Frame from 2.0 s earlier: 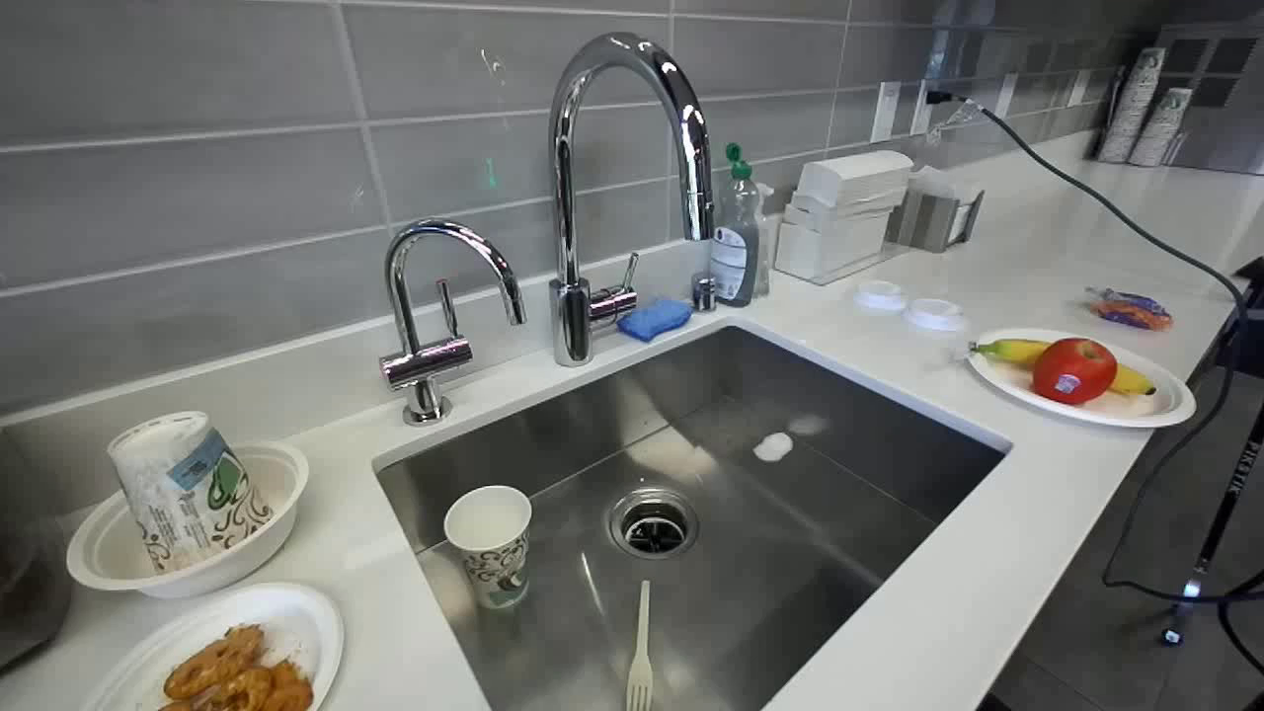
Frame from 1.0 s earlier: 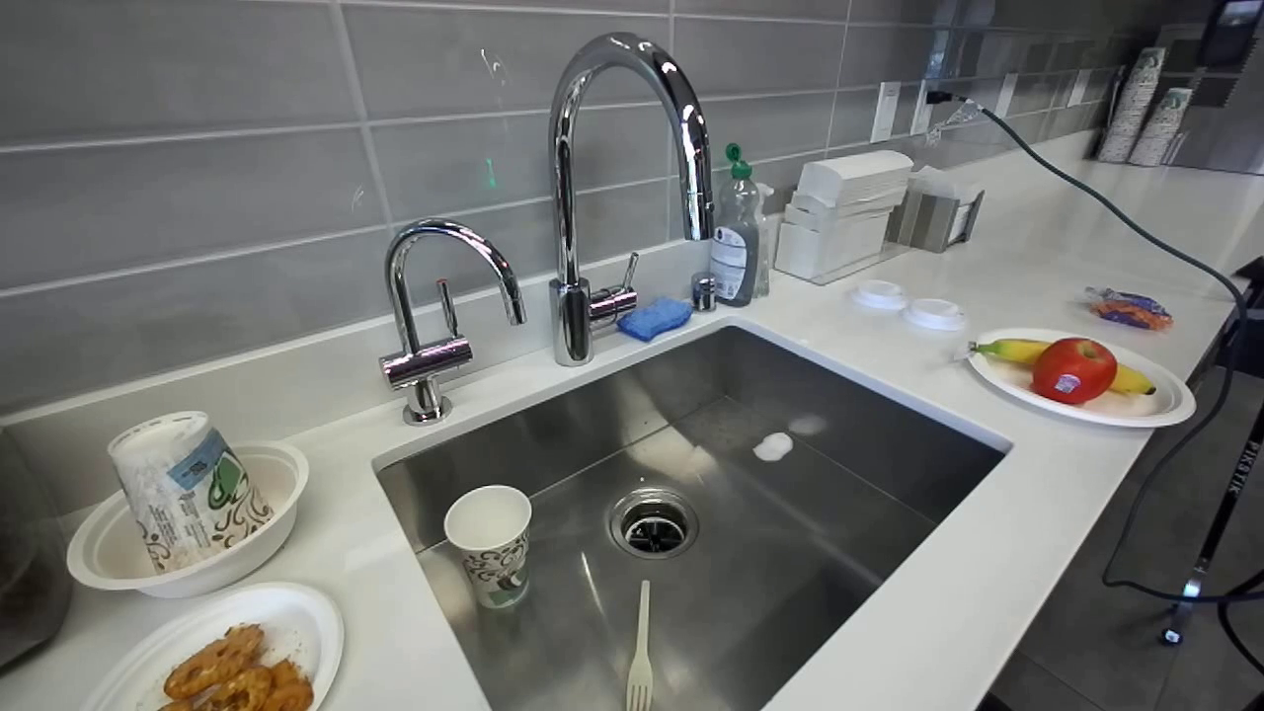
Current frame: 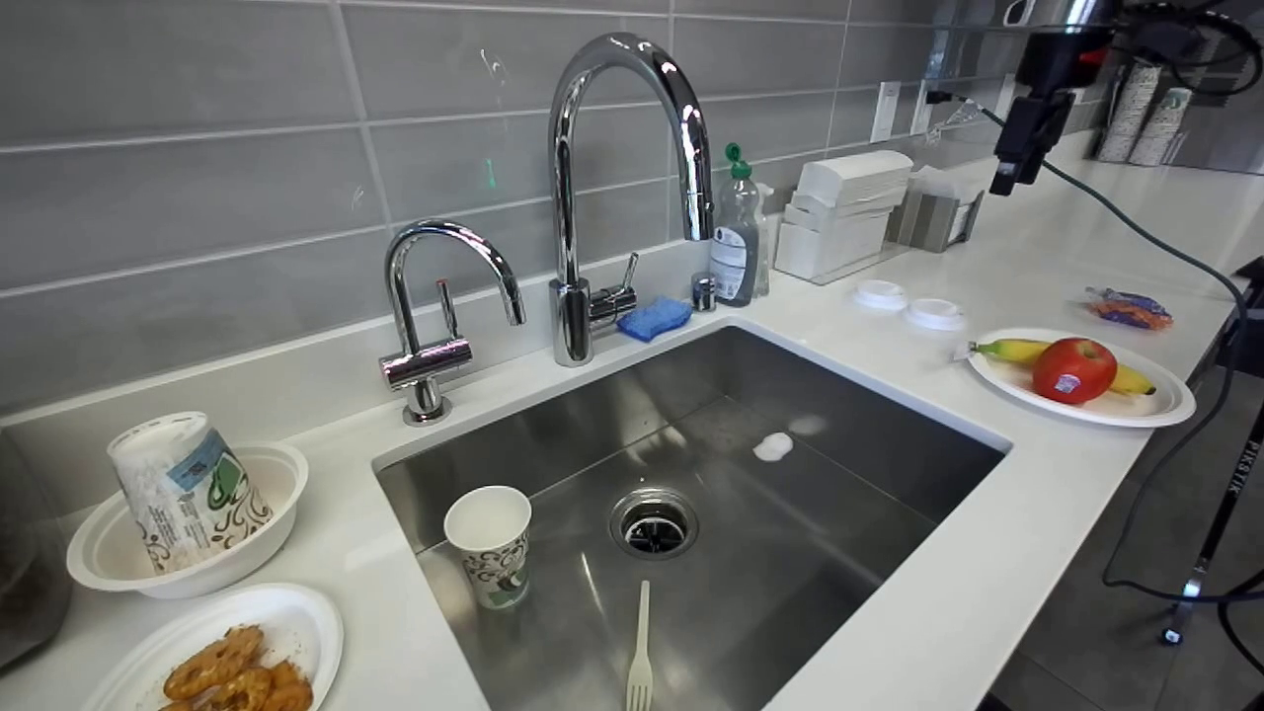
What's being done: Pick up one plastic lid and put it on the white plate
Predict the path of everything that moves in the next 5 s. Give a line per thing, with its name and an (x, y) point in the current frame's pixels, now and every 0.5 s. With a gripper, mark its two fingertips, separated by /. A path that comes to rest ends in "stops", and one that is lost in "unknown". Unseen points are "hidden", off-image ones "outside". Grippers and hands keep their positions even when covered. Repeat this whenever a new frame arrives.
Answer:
white plastic lid: (936, 314) (936, 314) (936, 314) (936, 314) (936, 314) (936, 314) (936, 314) (936, 314) (936, 314) (945, 306) (955, 296)
gripper: (1023, 183)/(1001, 195) (1008, 193)/(984, 206) (998, 209)/(972, 221) (975, 239)/(942, 251) (965, 257)/(930, 269) (957, 276)/(919, 287) (958, 289)/(919, 299) (957, 299)/(918, 309) (956, 303)/(917, 313) (944, 303)/(919, 309) (950, 292)/(945, 294)

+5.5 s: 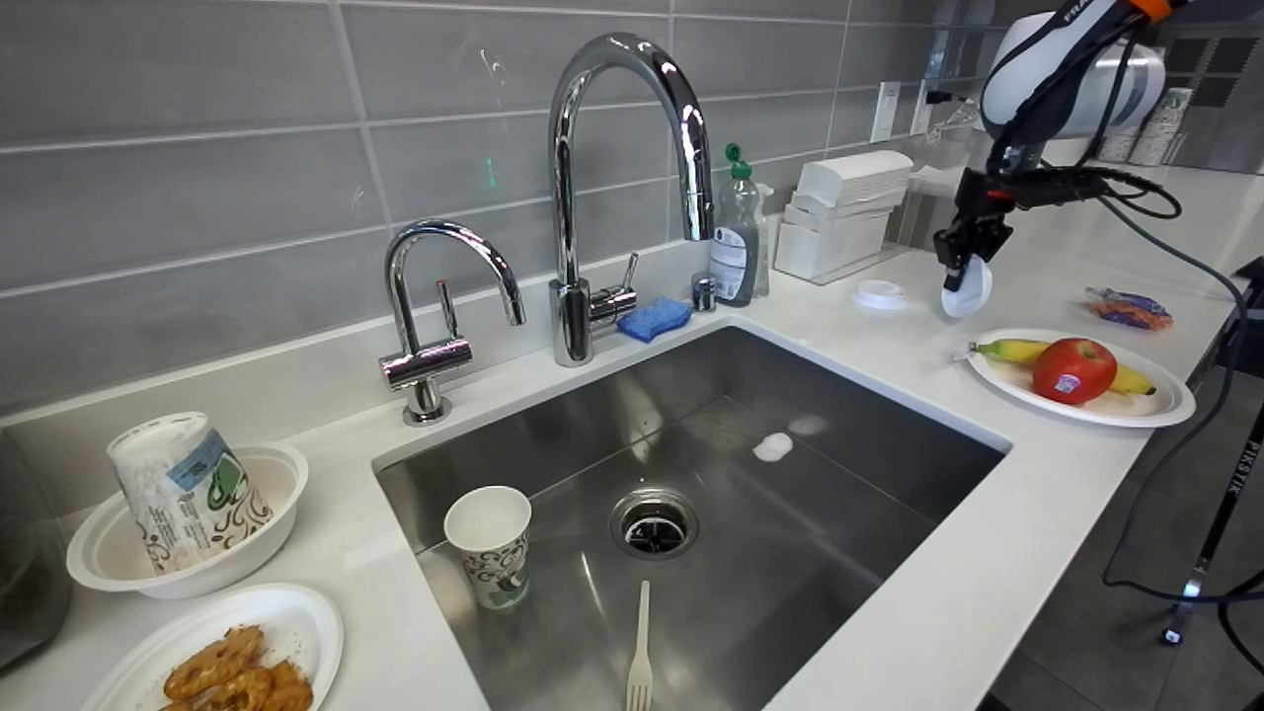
white plastic lid: (966, 286) (972, 284) (974, 284) (997, 278) (1059, 267) (1129, 267) (1128, 271) (1135, 291) (1138, 317) (1146, 350) (1156, 388)
gripper: (958, 289)/(953, 290) (964, 287)/(959, 288) (966, 287)/(961, 289) (980, 280)/(975, 282) (1060, 263)/(1056, 267) (1110, 262)/(1107, 268) (1105, 270)/(1102, 275) (1113, 286)/(1108, 292) (1124, 298)/(1119, 305) (1112, 290)/(1087, 327) (1084, 278)/(1047, 337)

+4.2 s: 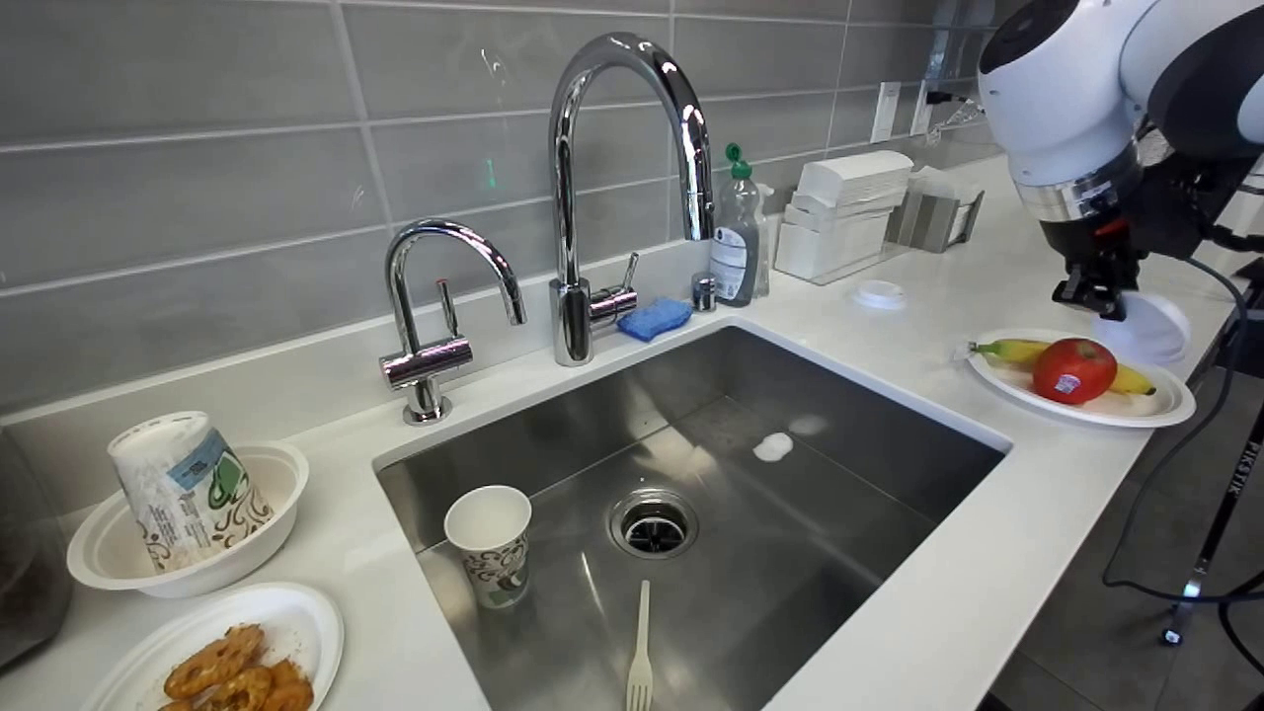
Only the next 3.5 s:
white plastic lid: (1140, 328) (1150, 365) (1157, 393) stops
gripper: (1123, 298)/(1112, 314) (1100, 283)/(1067, 332) (1079, 279)/(1048, 337) (1103, 270)/(1090, 312) (1131, 252)/(1118, 265) (1146, 235)/(1139, 241) stops

